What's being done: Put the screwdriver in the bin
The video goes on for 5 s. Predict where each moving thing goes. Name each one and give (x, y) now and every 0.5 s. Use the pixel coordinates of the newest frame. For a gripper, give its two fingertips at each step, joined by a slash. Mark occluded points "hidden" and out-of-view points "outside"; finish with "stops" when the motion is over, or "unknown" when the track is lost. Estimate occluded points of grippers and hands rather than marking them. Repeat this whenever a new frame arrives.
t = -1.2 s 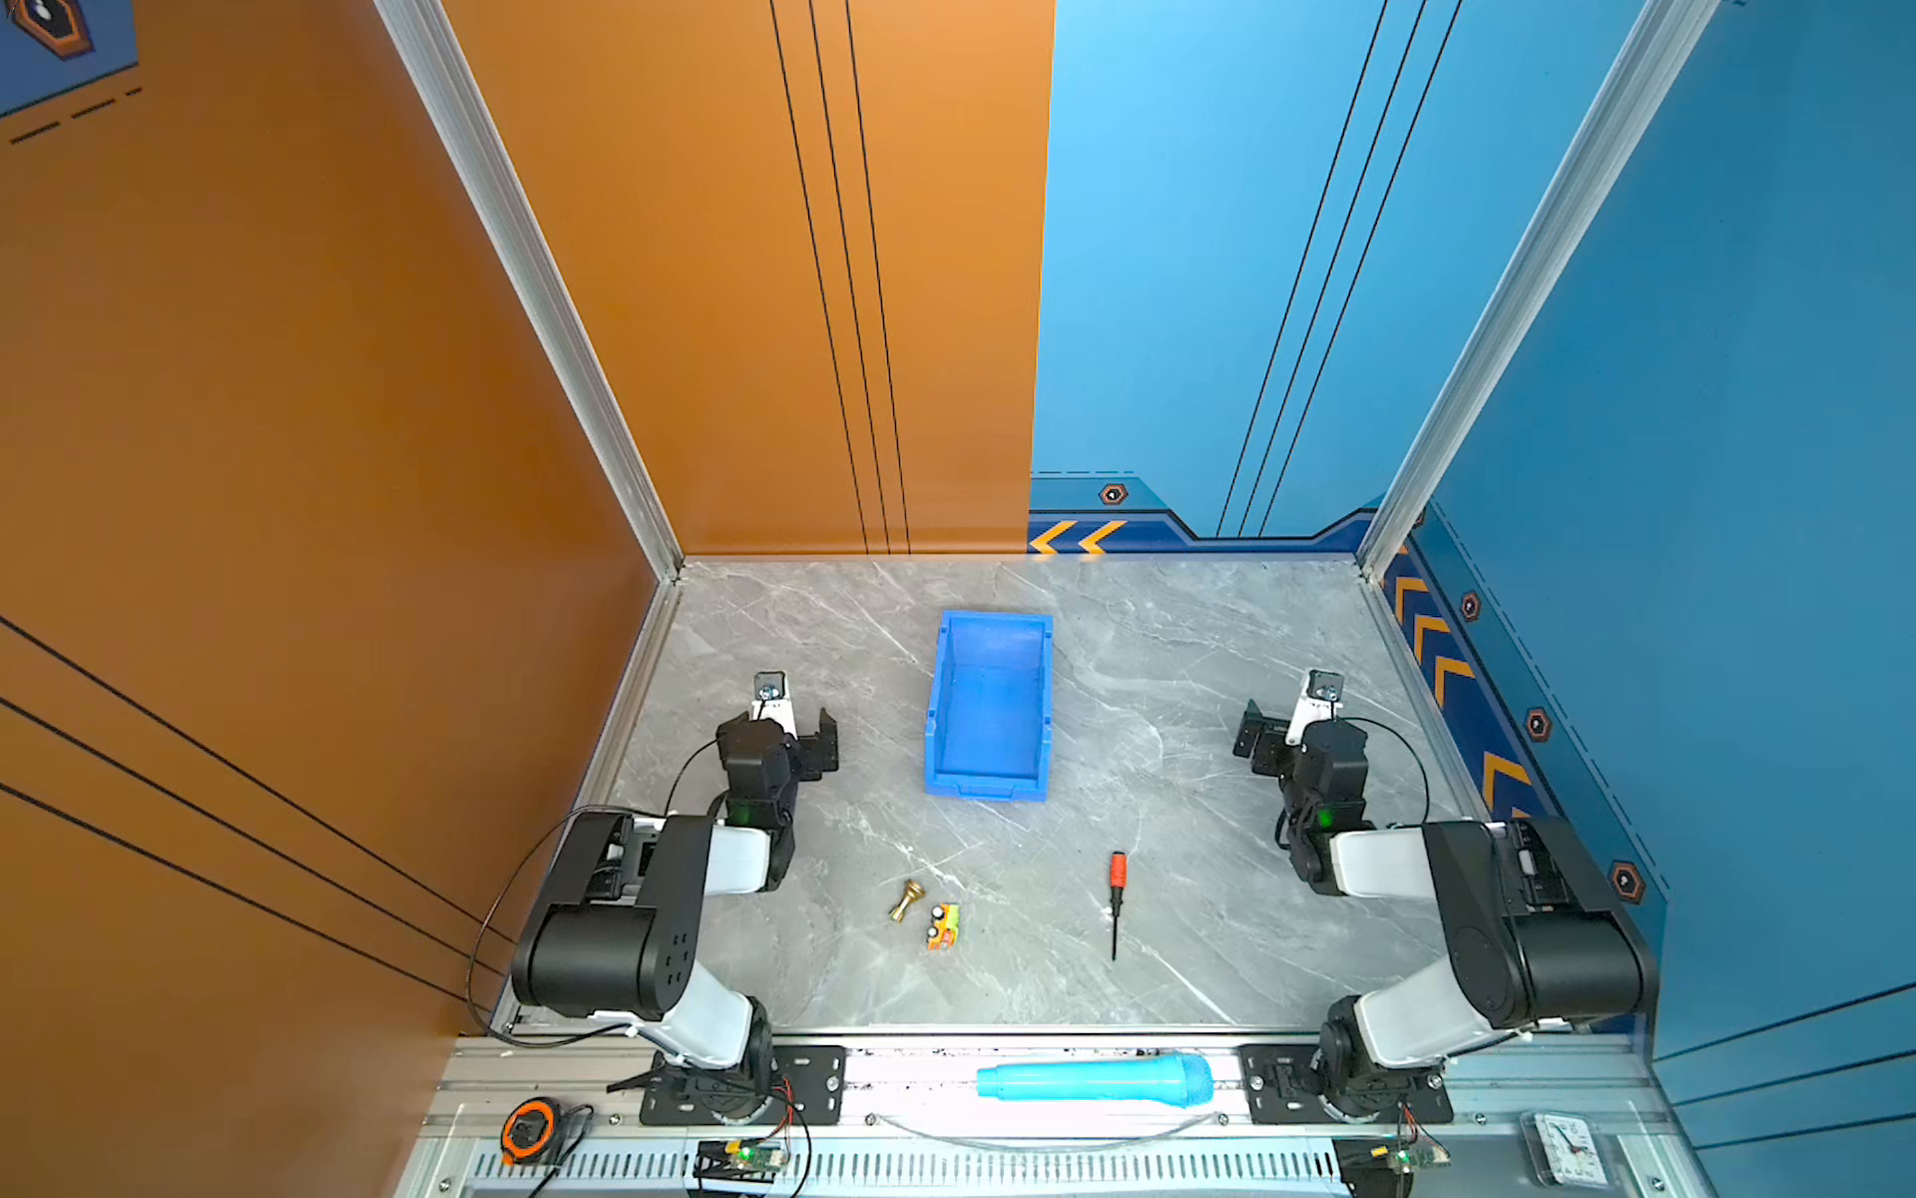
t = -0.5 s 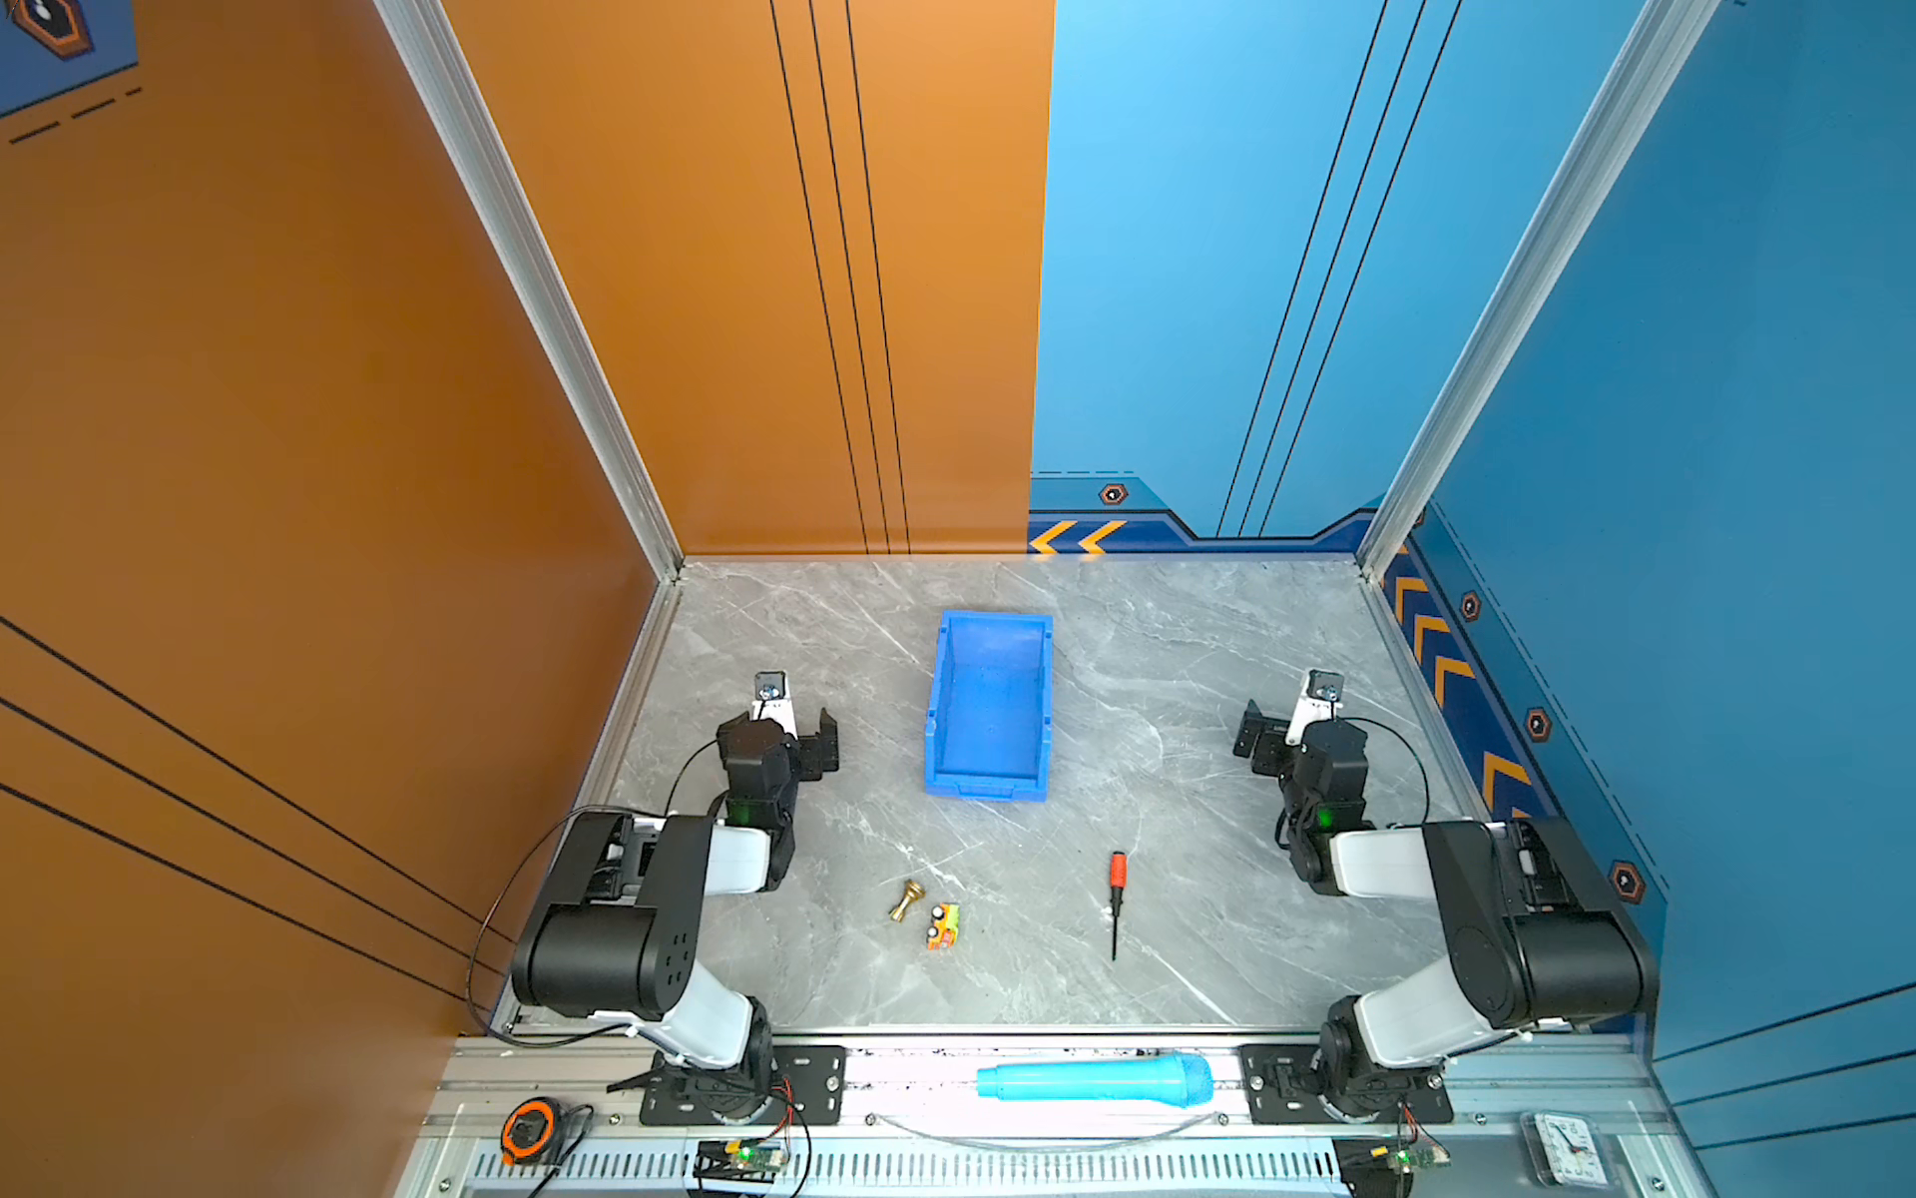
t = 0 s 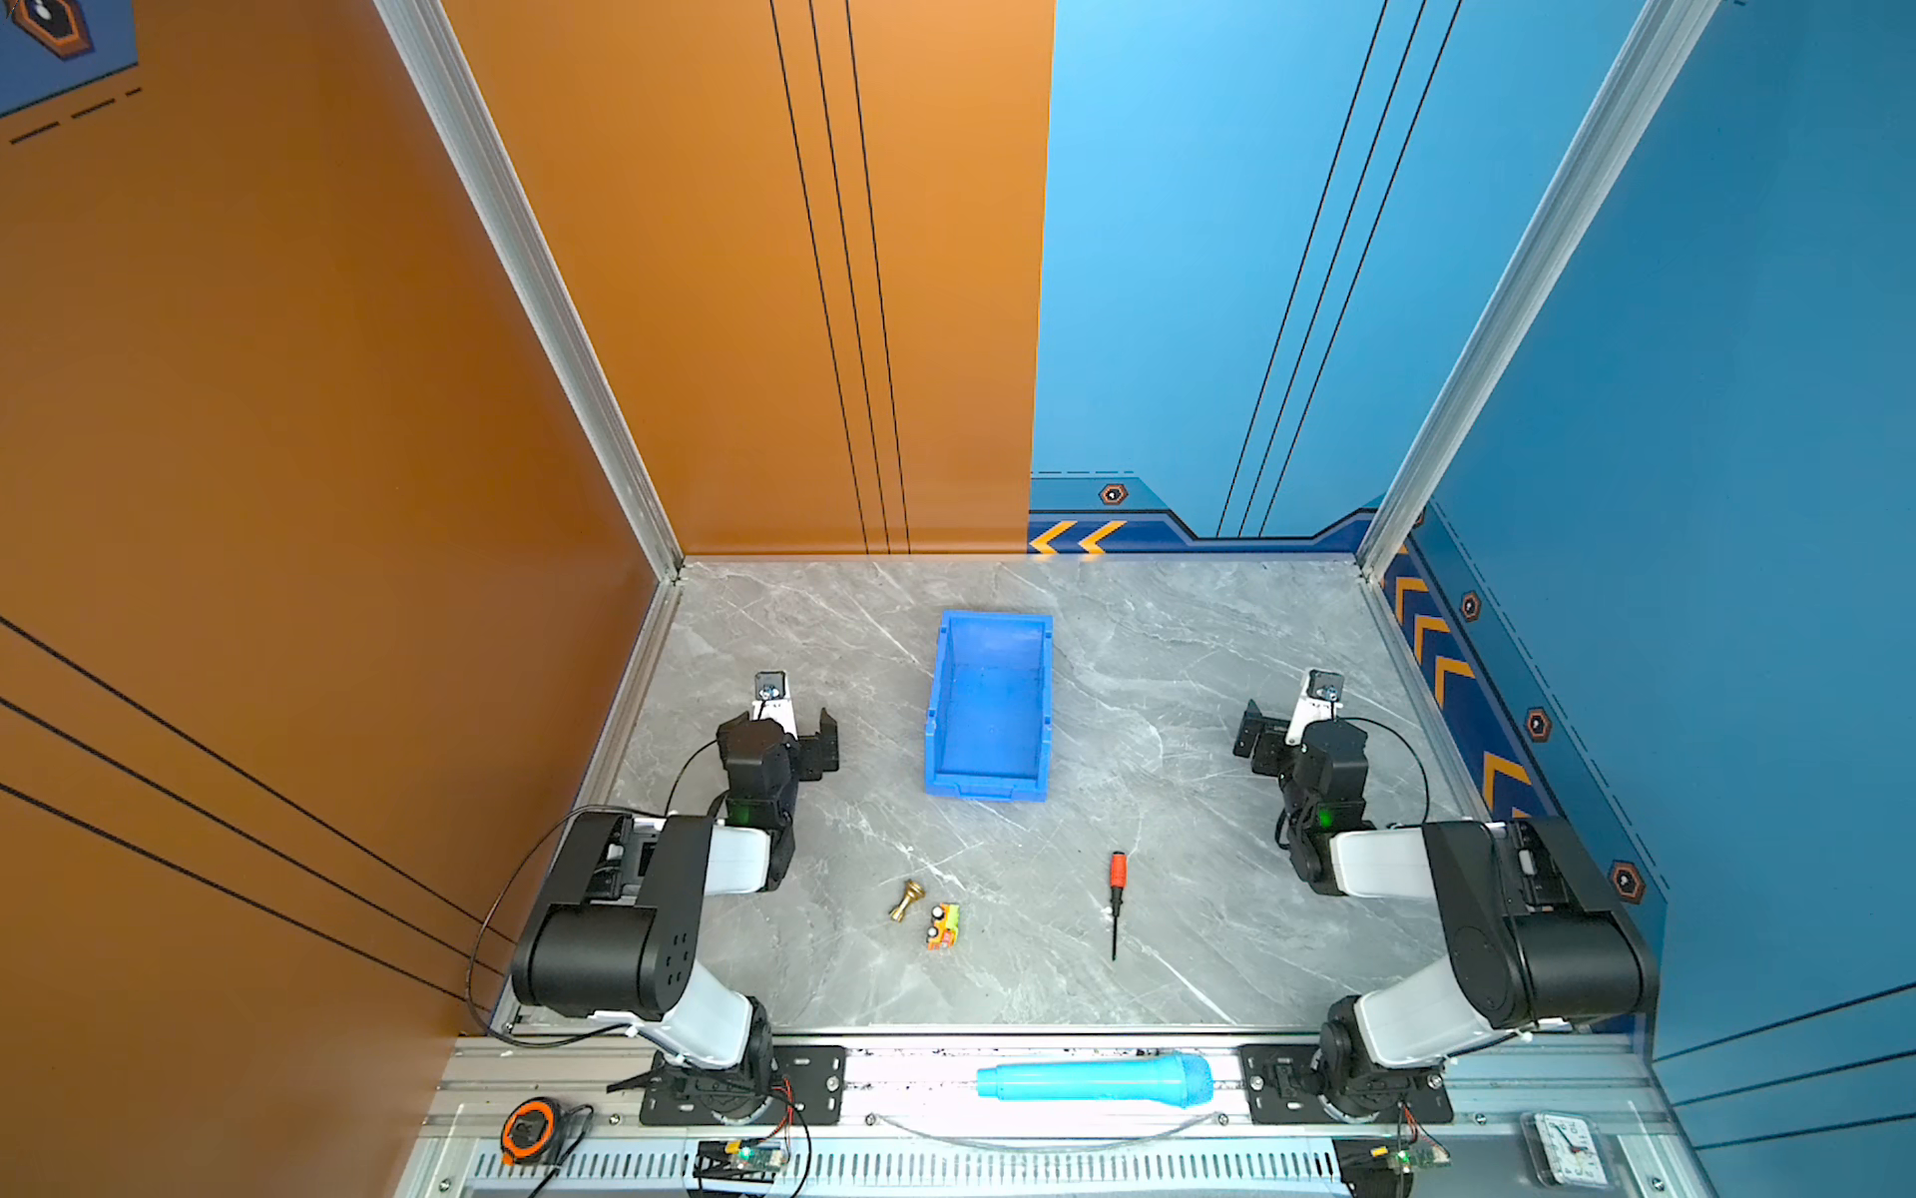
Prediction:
red-handled screwdriver: (1117, 896) (1117, 896) (1117, 896) (1117, 896) (1117, 896) (1125, 897) (1125, 888) (1054, 797) (1007, 729) (982, 701) (977, 706)
left gripper: (826, 710)/(751, 710) (818, 704)/(743, 704) (828, 707)/(756, 707) (863, 736)/(792, 735) (899, 765)/(827, 762) (899, 768)/(828, 765) (897, 771)/(825, 768) (893, 771)/(821, 768) (904, 775)/(832, 765) (928, 786)/(856, 767) (944, 793)/(874, 772)
right gripper: (1251, 701)/(1323, 710) (1249, 704)/(1323, 713) (1260, 693)/(1329, 710) (1192, 774)/(1248, 784) (1110, 866)/(1147, 869) (1110, 872)/(1141, 871) (1109, 863)/(1134, 860) (1041, 775)/(1065, 774) (995, 710)/(1019, 710) (971, 683)/(995, 683) (965, 688)/(989, 688)

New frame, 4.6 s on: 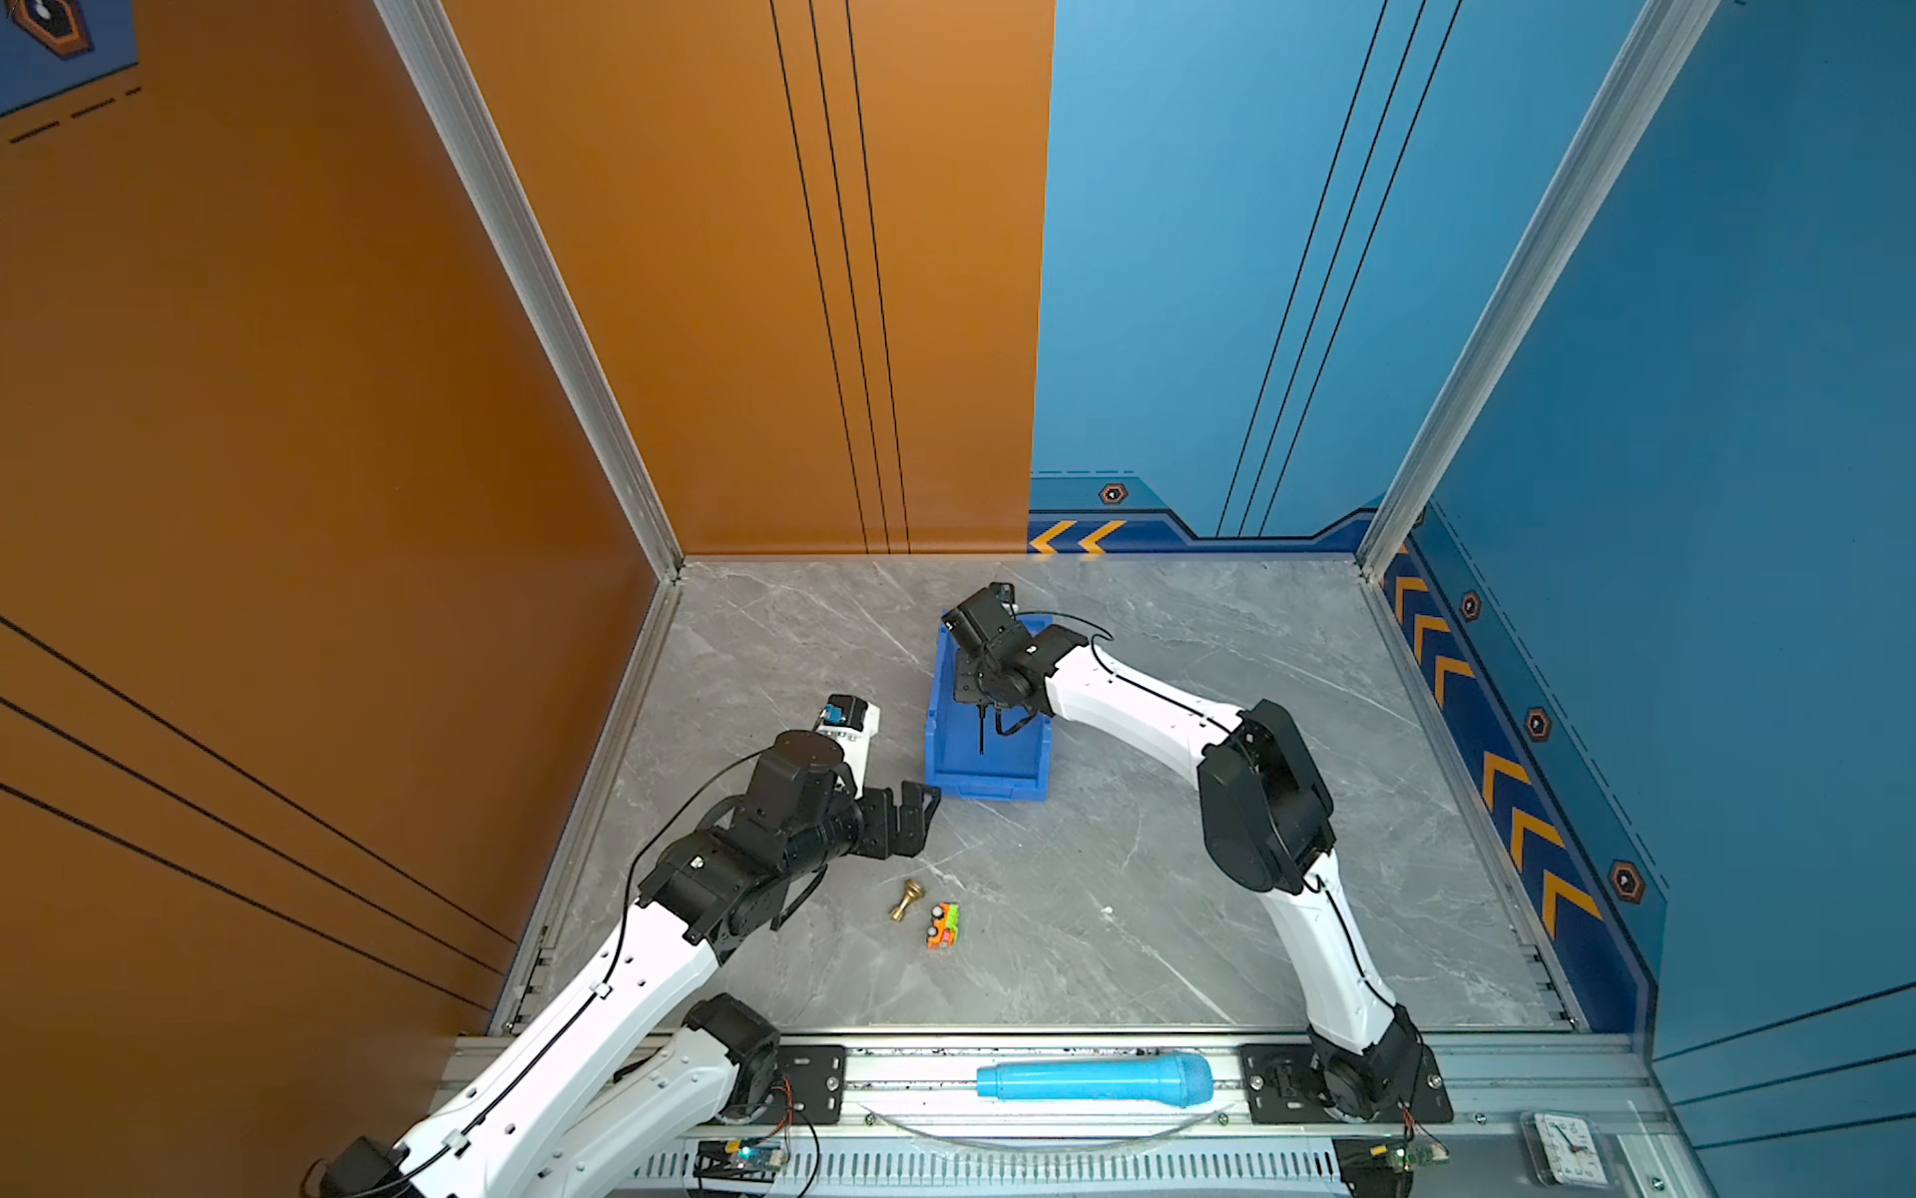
left gripper: (937, 791)/(865, 770) (946, 794)/(877, 773) (948, 798)/(879, 775) (947, 798)/(878, 774) (917, 786)/(845, 771) (871, 784)/(791, 780) (830, 772)/(749, 771) (809, 753)/(729, 753) (819, 728)/(743, 728) (826, 712)/(751, 712) (826, 708)/(751, 708)
right gripper: (967, 686)/(991, 686) (964, 689)/(988, 689) (962, 695)/(990, 695) (956, 691)/(995, 692) (1004, 673)/(1058, 678) (1174, 721)/(1248, 730) (1241, 769)/(1320, 776) (1253, 783)/(1333, 788) (1234, 752)/(1310, 756) (1246, 713)/(1319, 722) (1254, 703)/(1326, 713)

